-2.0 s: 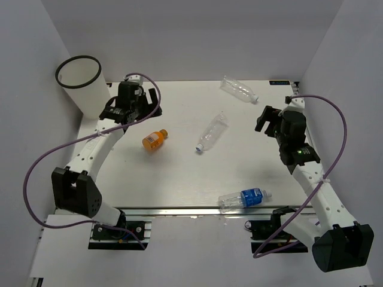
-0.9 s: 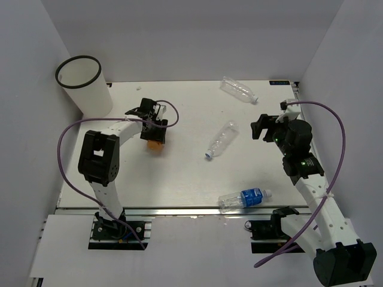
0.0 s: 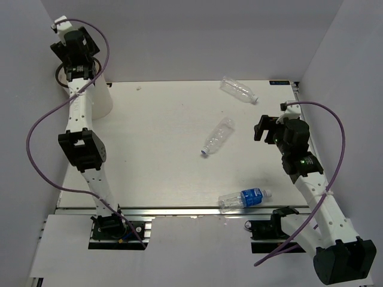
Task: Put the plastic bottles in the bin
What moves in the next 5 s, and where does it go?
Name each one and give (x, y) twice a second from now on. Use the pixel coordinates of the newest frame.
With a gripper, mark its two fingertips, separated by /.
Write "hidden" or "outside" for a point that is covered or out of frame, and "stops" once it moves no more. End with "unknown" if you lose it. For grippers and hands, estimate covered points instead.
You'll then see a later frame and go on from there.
clear plastic bottle: (218, 136) (218, 136) (221, 139) (222, 138) (155, 82) (72, 29) hidden hidden (73, 69) stops
blue-labelled bottle with white cap: (244, 199) (244, 199) (244, 199) (244, 199) (244, 199) (244, 199) (244, 199) (244, 199) (242, 196) (231, 158) (213, 124)
robot's left gripper: (68, 56)/(86, 45) (129, 66)/(150, 65) (203, 119)/(218, 126) (215, 143)/(225, 149) (180, 98)/(191, 100) (63, 41)/(75, 34) (58, 63)/(74, 51) (65, 51)/(83, 39) (128, 74)/(146, 69) (171, 105)/(183, 106) (202, 129)/(213, 130)
robot's right gripper: (256, 126)/(276, 127) (257, 127)/(277, 130) (261, 129)/(280, 136) (261, 130)/(280, 137) (260, 132)/(279, 138) (258, 129)/(277, 134) (249, 138)/(268, 143) (246, 184)/(265, 195) (240, 192)/(256, 205) (233, 152)/(240, 158) (214, 114)/(221, 118)

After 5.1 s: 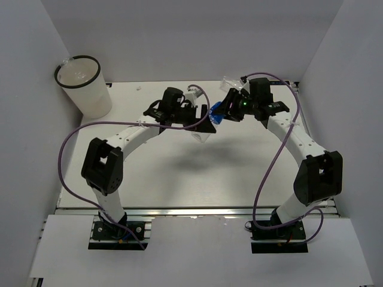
clear plastic bottle: (74, 70) (74, 70) (74, 70) hidden hidden hidden (82, 69) stops
blue-labelled bottle with white cap: (211, 120) (202, 112) (138, 71) (43, 35) (52, 50) hidden (70, 67) (66, 65) (66, 65) (66, 66) (69, 69)
clear plastic bottle: (239, 90) (239, 90) (239, 90) (239, 90) (239, 90) (239, 90) (239, 90) (238, 90) (236, 89) (225, 81) (182, 85)
robot's left gripper: (204, 130)/(216, 131) (206, 126)/(215, 129) (126, 80)/(139, 78) (46, 53)/(59, 45) (60, 75)/(76, 64) (54, 64)/(72, 53) (50, 70)/(70, 56) (67, 90)/(87, 78) (71, 92)/(90, 80) (133, 88)/(149, 80) (171, 85)/(184, 78)
robot's right gripper: (213, 112)/(220, 116) (210, 106)/(223, 112) (230, 86)/(244, 94) (240, 102)/(255, 110) (243, 101)/(258, 109) (244, 88)/(262, 87) (244, 94)/(258, 87) (243, 101)/(255, 94) (244, 101)/(249, 99) (230, 94)/(235, 92) (191, 103)/(195, 102)

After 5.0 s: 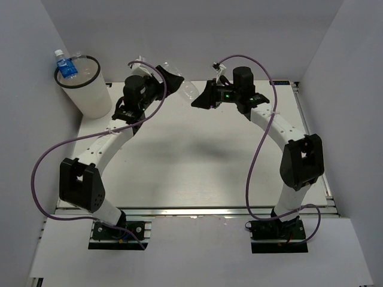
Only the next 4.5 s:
blue-labelled bottle with white cap: (68, 69) (75, 71) (76, 73) hidden hidden hidden hidden hidden hidden hidden
clear plastic bottle: (182, 85) (169, 80) (136, 64) hidden hidden hidden hidden hidden (67, 75) (67, 75)
blue-labelled bottle with blue cap: hidden hidden hidden hidden (324, 284) (321, 282) (325, 285) hidden hidden (335, 286)
robot's left gripper: (169, 85)/(182, 78) (173, 82)/(179, 78) (132, 57)/(141, 52) (55, 51)/(65, 44) (51, 64)/(58, 56) (61, 73)/(74, 62) (60, 69)/(76, 56) (60, 63)/(79, 48) (88, 74)/(107, 62) (89, 80)/(109, 68)
robot's right gripper: (192, 104)/(195, 102) (191, 110)/(193, 108) (193, 106)/(201, 101) (206, 104)/(219, 100) (212, 107)/(225, 103) (212, 109)/(226, 105) (217, 109)/(231, 105) (225, 100)/(241, 98) (237, 103)/(254, 105) (246, 108)/(264, 113)

